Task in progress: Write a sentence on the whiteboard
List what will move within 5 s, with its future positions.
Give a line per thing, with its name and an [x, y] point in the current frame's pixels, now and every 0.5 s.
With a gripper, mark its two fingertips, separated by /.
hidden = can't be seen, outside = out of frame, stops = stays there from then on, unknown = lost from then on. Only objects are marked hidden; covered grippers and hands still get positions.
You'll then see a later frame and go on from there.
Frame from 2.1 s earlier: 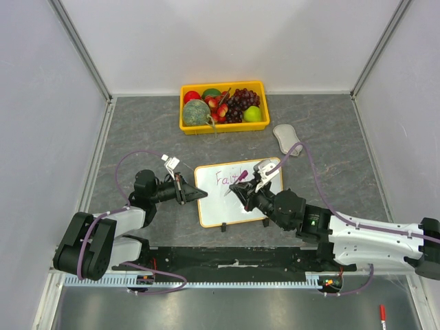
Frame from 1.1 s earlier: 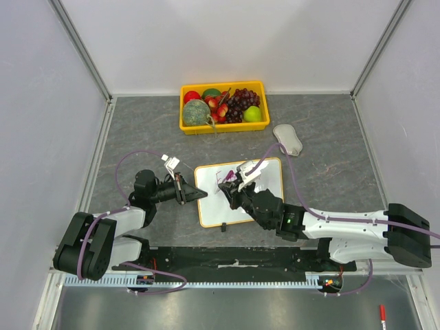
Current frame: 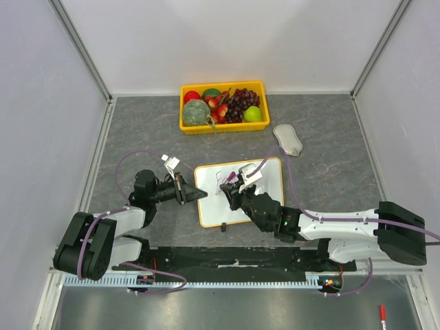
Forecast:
white marker with magenta cap: [225, 184] [230, 184] [230, 182] [230, 182] [230, 184] [230, 187] [233, 185] [236, 179] stops
robot's right gripper: [224, 183]/[224, 183] [228, 185]/[228, 185] [228, 183]/[228, 183] [229, 181]/[229, 181] [228, 185]/[228, 185] [227, 190]/[227, 190] [229, 185]/[229, 185] [234, 179]/[234, 179] [233, 179]/[233, 179] [232, 183]/[232, 183] [235, 182]/[235, 182]

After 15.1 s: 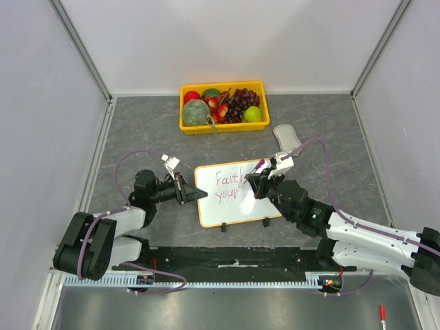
robot's right gripper: [249, 174]/[249, 174] [250, 175]/[250, 175] [250, 176]/[250, 176] [250, 179]/[250, 179] [249, 181]/[249, 181] [251, 178]/[251, 178] [253, 179]/[253, 179] [252, 180]/[252, 180] [257, 178]/[257, 178] [256, 177]/[256, 177] [252, 178]/[252, 178]

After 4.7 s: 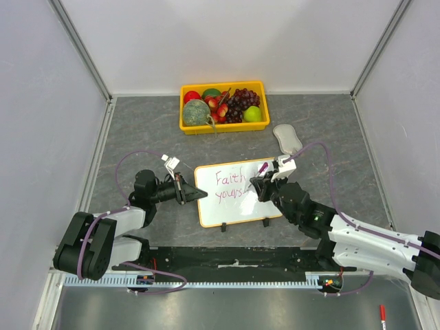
white marker with magenta cap: [256, 177] [256, 177] [257, 176] [254, 176] [255, 178] [257, 178] [260, 173] [260, 172] [260, 176] [262, 177] [265, 174]
robot's right gripper: [254, 178]/[254, 178] [253, 177]/[253, 177] [256, 175]/[256, 175] [252, 176]/[252, 176] [251, 180]/[251, 180] [255, 180]/[255, 180] [259, 171]/[259, 171] [259, 171]/[259, 171] [258, 177]/[258, 177] [260, 179]/[260, 179] [263, 172]/[263, 172]

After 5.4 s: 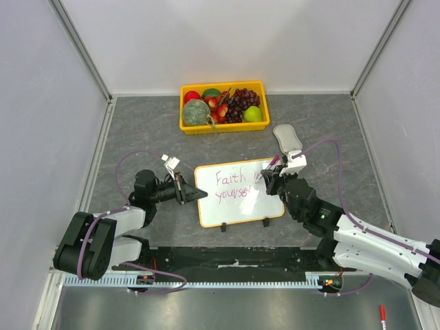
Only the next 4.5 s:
white marker with magenta cap: [267, 169] [265, 170] [265, 175] [264, 181] [263, 178] [263, 175] [266, 175] [269, 174] [271, 174] [272, 177]
robot's right gripper: [265, 170]/[265, 170] [263, 171]/[263, 171] [262, 176]/[262, 176] [262, 183]/[262, 183] [260, 180]/[260, 180] [261, 175]/[261, 175] [264, 175]/[264, 175] [268, 175]/[268, 175] [269, 175]/[269, 175] [270, 178]/[270, 178]

